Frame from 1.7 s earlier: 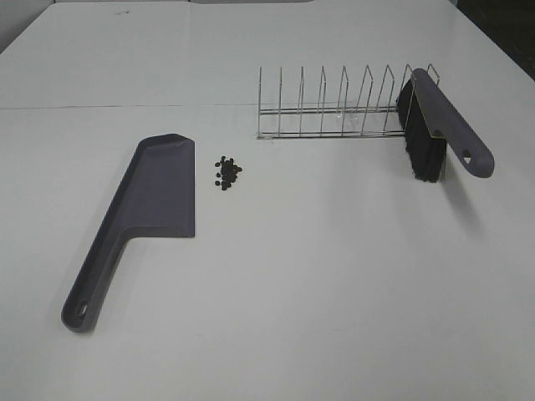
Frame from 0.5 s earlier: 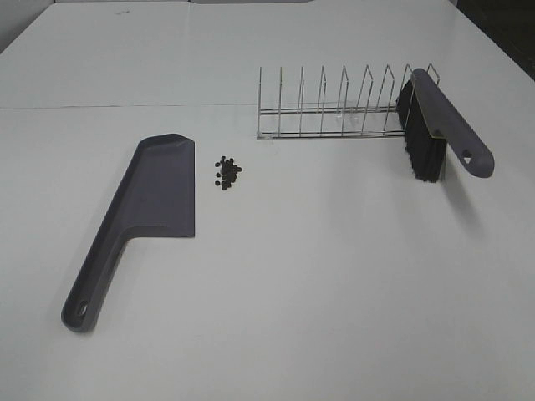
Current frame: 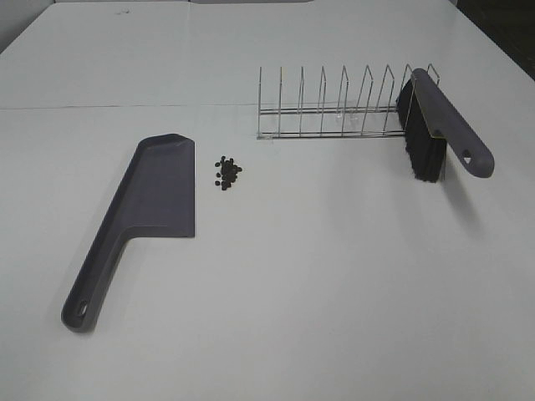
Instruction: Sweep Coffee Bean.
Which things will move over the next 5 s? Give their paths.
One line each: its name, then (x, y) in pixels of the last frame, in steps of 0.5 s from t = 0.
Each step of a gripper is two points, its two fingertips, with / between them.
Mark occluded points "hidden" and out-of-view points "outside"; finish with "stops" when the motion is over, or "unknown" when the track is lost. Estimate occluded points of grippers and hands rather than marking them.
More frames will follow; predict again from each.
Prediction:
left gripper: outside outside outside outside outside outside outside (0, 117)/(23, 120) (31, 188)/(67, 188) (63, 259)/(111, 257) (75, 256)/(113, 257)

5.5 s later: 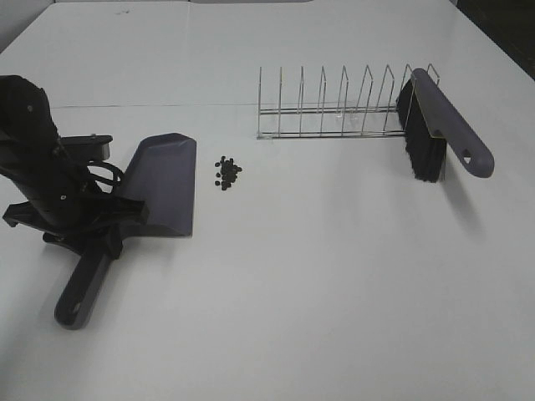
gray dustpan: (136, 215) (130, 177) (127, 161) (126, 165) (126, 167) stops
gray brush with black bristles: (440, 129) (440, 129) (440, 129) (440, 129) (440, 129) (440, 129) (440, 129) (440, 129) (440, 129) (447, 115) (471, 57)
left gripper: (85, 254)/(115, 257) (79, 221)/(111, 223) (74, 205)/(108, 207) (72, 208)/(106, 211) (71, 210)/(105, 213) stops
right gripper: outside outside outside outside outside outside outside (420, 86)/(462, 85) (421, 114)/(453, 111) (425, 110)/(454, 105) outside

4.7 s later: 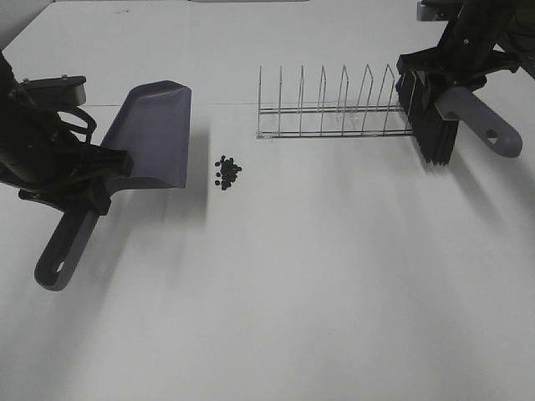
gray dustpan: (125, 169) (125, 170) (123, 199) (126, 219) (145, 224) stops
gray brush with black bristles: (450, 109) (482, 31) (469, 59) (422, 121) (350, 170) (283, 176) (213, 175) (267, 87) (348, 61) (330, 144) (285, 172)
dark coffee beans: (227, 172) (227, 172) (227, 172) (227, 172) (227, 172) (223, 174) (165, 196) (172, 194) (172, 194) (171, 194) (166, 194)
left gripper: (70, 211)/(104, 214) (69, 211)/(103, 215) (69, 236)/(101, 240) (73, 256)/(104, 261) (92, 264)/(124, 268) stops
right gripper: (425, 106)/(456, 100) outside outside (393, 121)/(427, 110) (321, 168)/(350, 160) (253, 173)/(282, 165) (186, 170)/(217, 162) (237, 84)/(270, 74) (312, 56)/(346, 45) (296, 144)/(327, 133) (254, 172)/(283, 161)

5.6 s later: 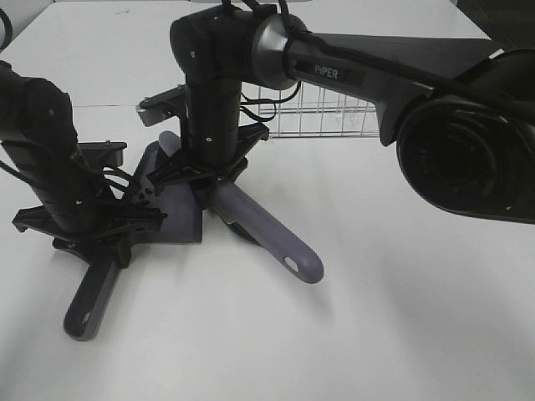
gray dustpan: (144, 222) (144, 222) (143, 223) (136, 224) (125, 217) (126, 222) stops
gray brush with black bristles: (232, 206) (207, 143) (289, 76) (336, 86) (330, 89) (292, 142) (253, 179) (212, 191) (234, 122) (345, 51) (429, 104)
dark coffee beans: (160, 195) (160, 195) (165, 195) (162, 195) (157, 192) (156, 197) (152, 199) (141, 202) (133, 206) stops
left gripper: (93, 263)/(125, 267) (93, 263)/(125, 267) (92, 263)/(123, 268) (83, 263)/(114, 268) (69, 254)/(101, 259) (71, 262)/(103, 267) stops
right gripper: (203, 206)/(231, 195) (179, 140)/(211, 130) (258, 68)/(291, 58) (303, 82)/(336, 71) (298, 84)/(330, 73) (263, 139)/(293, 129) (224, 181)/(253, 170) (181, 188)/(211, 178) (205, 122)/(236, 111) (310, 42)/(344, 30) (400, 100)/(433, 89)

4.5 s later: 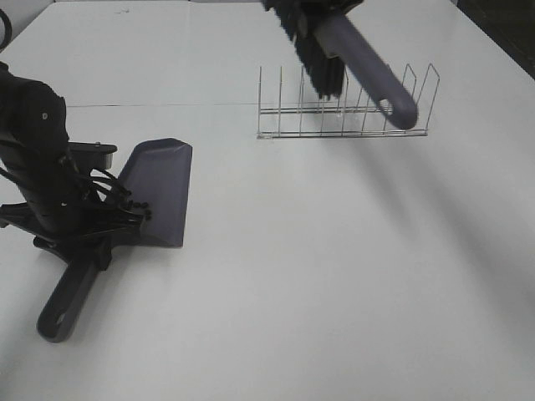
gray brush with black bristles: (339, 48) (423, 100) (473, 133) (472, 136) (472, 140) (469, 137) (463, 128) (456, 121) stops
right gripper: (304, 38)/(338, 26) (394, 96)/(427, 85) (447, 132)/(479, 122) (447, 136)/(478, 125) (447, 139)/(477, 129) (444, 135)/(474, 126) (438, 123)/(467, 116) (432, 114)/(461, 108) (427, 108)/(467, 104) (425, 93)/(468, 92) (429, 55)/(476, 54)

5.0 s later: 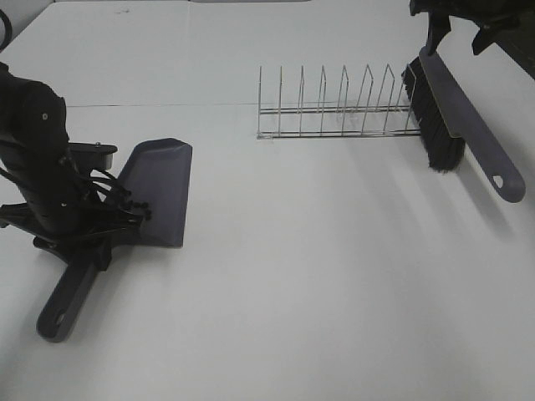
gray dustpan: (126, 224) (152, 212) (186, 208) stops
dark coffee beans: (133, 206) (154, 199) (187, 198) (185, 203) stops
left gripper: (72, 264)/(104, 269) (102, 252)/(133, 256) (136, 248)/(166, 252) (117, 227)/(156, 232) (83, 188)/(135, 195) outside outside outside outside outside outside
right gripper: (429, 55)/(476, 54) (454, 34)/(505, 34) (511, 126)/(533, 126) outside outside outside outside outside outside outside outside

